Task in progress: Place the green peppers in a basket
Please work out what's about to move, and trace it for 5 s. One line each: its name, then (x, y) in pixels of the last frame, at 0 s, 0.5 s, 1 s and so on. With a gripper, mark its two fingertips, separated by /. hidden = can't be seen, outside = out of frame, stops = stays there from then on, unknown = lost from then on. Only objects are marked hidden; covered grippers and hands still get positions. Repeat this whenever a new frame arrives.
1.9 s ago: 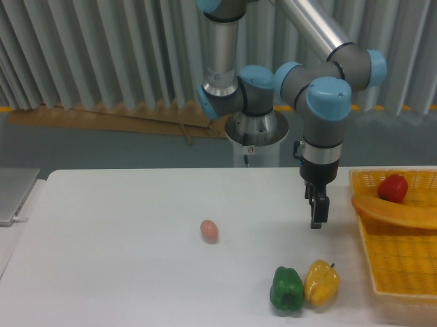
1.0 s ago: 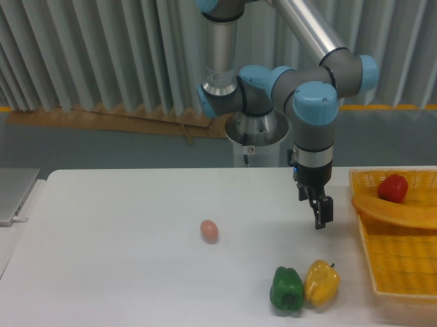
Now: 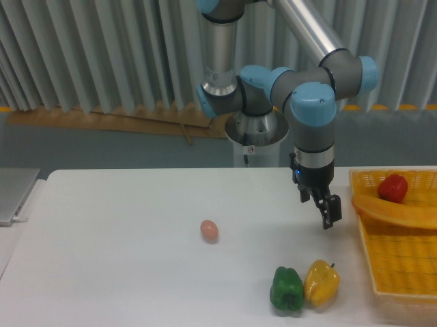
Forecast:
gripper: (328, 227)/(306, 203) (328, 227)/(299, 207) (321, 242)/(286, 227) (322, 259)/(285, 246) (305, 278)/(269, 265) (310, 279)/(273, 267) (311, 288)/(275, 276) (307, 295)/(271, 282) (309, 294)/(275, 281) (309, 294)/(277, 282) (303, 295)/(276, 284)

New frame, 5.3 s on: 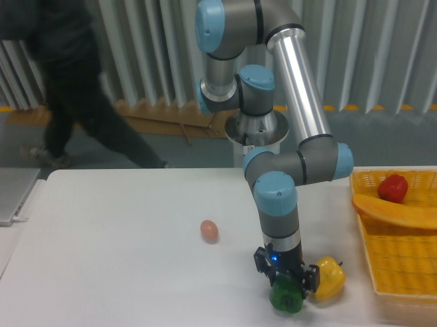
green bell pepper: (287, 292) (289, 280) (294, 256) (302, 231) (318, 211) (342, 196) (364, 205) (384, 225) (401, 236) (405, 245) (403, 249)
gripper: (300, 295)/(280, 288) (302, 284)/(283, 277) (306, 260)/(290, 250) (313, 237)/(302, 224) (328, 219)/(321, 205) (352, 201)/(345, 188) (376, 212)/(368, 200) (395, 233)/(386, 221) (417, 243)/(407, 231) (419, 254)/(406, 239) (424, 258)/(401, 231)

